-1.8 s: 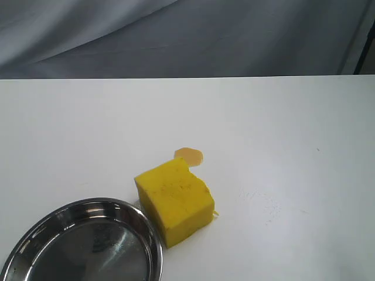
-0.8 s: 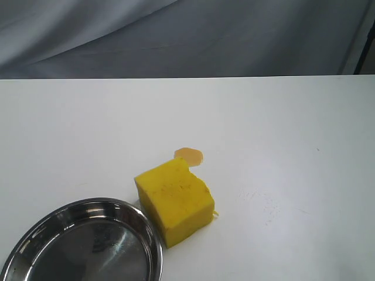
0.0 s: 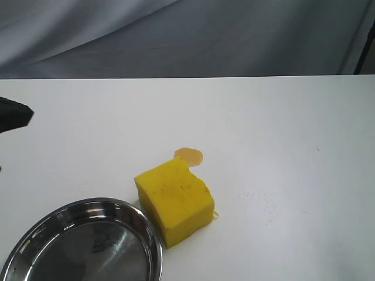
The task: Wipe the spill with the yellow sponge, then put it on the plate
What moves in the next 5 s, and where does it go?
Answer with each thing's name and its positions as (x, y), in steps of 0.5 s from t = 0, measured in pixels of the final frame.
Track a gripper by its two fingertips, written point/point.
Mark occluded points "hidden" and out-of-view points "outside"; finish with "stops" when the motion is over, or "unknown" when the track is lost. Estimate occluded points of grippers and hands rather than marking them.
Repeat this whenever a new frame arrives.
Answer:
yellow sponge: (175, 201) (175, 201) (175, 202) (176, 206) (186, 165) (184, 151) (201, 167) (212, 173) (176, 154) (190, 164) (240, 197)
robot's left gripper: (27, 115)/(27, 115) (119, 140)/(119, 140) (162, 186)/(190, 197) (173, 200)/(186, 205) (188, 163)/(189, 164) (177, 140)/(179, 140) (206, 160)/(207, 161) (225, 176)/(226, 177) (167, 146)/(168, 147) (178, 152)/(179, 153) (250, 206)/(252, 207)

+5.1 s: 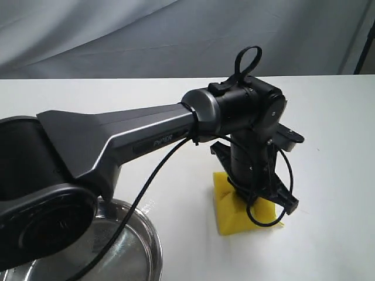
yellow sponge: (246, 202) (165, 151) (192, 164) (183, 160) (173, 155) (186, 161) (223, 187) (187, 165) (178, 158) (206, 175) (200, 155)
robot's left gripper: (252, 207)/(253, 208) (167, 149)/(168, 149) (196, 163)/(197, 164) (243, 198)/(244, 198) (179, 157)/(180, 157) (179, 158)/(181, 159) (237, 199)/(238, 200) (188, 162)/(189, 163) (168, 153)/(169, 153) (225, 189)/(226, 190) (193, 165)/(194, 165)

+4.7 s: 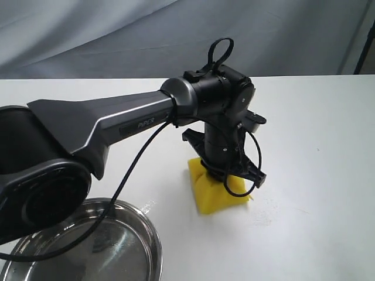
yellow sponge: (218, 183) (189, 136) (156, 131) (117, 191) (79, 251) (74, 256) stops
robot's left gripper: (218, 183)/(219, 184) (182, 149)/(183, 150) (160, 82)/(162, 82) (60, 196)/(62, 197) (66, 277)/(69, 279) (69, 262)/(88, 277) (78, 249)/(90, 258) (53, 149)/(53, 149) outside outside outside

